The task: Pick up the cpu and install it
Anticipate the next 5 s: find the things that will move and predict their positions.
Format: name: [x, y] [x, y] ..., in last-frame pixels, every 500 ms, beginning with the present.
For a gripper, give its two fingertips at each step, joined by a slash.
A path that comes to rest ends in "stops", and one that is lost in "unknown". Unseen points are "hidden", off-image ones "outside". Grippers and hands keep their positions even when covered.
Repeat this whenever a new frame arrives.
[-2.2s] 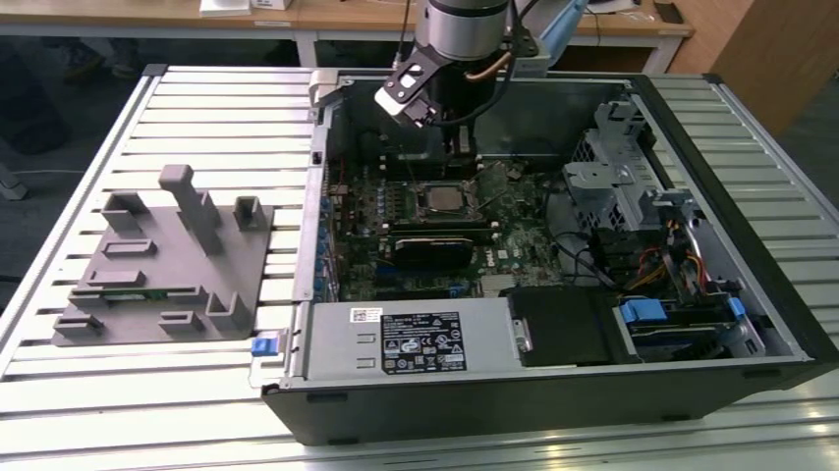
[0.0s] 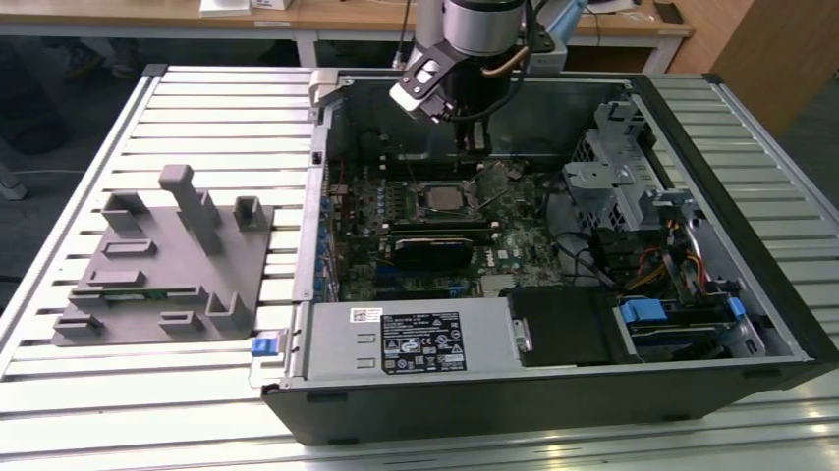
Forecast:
gripper: [464, 177]/[464, 176] [466, 174]/[466, 173] [467, 171]/[467, 170] [472, 170]/[472, 170] [476, 170]/[476, 170] [479, 170]/[479, 170] [485, 170]/[485, 170] [494, 170]/[494, 170] [502, 170]/[501, 169] [506, 170]/[506, 169] [511, 170]/[510, 170]

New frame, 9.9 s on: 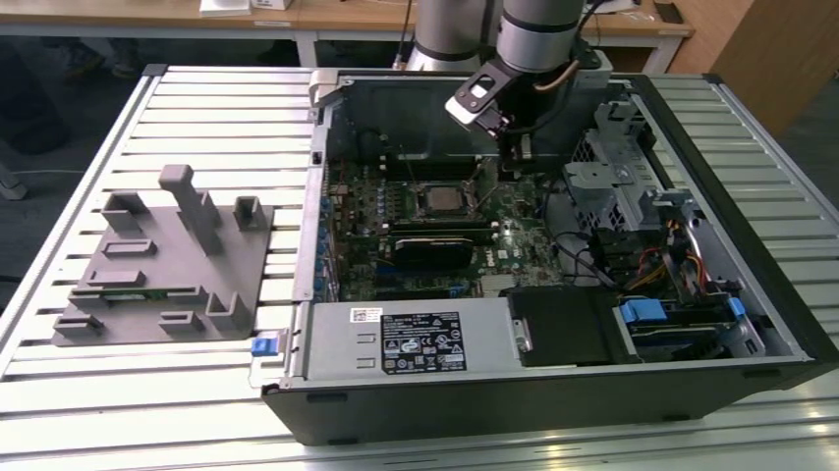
metal CPU socket retention bracket: [485, 182] [480, 180] [476, 179] [473, 179] [471, 180] [469, 180] [468, 180] [465, 181] [459, 184] [454, 186] [449, 190]
gripper: [505, 183]/[504, 182] [498, 183]/[498, 183] [490, 183]/[490, 183] [486, 183]/[486, 183] [487, 184]/[486, 183] [485, 185]/[485, 184] [483, 186]/[483, 185] [480, 187]/[480, 187] [469, 190]/[469, 190] [453, 192]/[453, 191] [445, 193]/[445, 193]

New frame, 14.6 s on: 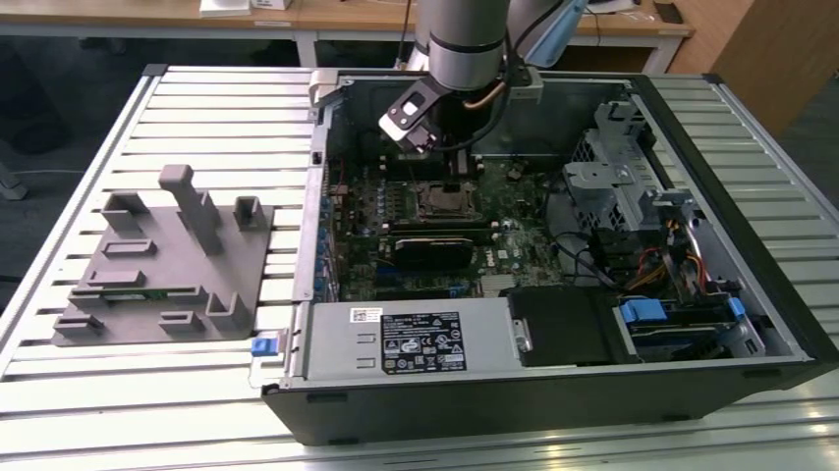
gripper: [451, 195]/[451, 195] [452, 193]/[451, 193] [452, 192]/[452, 191] [452, 189]/[452, 189] [452, 187]/[452, 187] [453, 185]/[453, 185] [453, 183]/[453, 183] [453, 180]/[453, 180] [454, 177]/[454, 177] [455, 173]/[455, 172] [455, 169]/[455, 169]

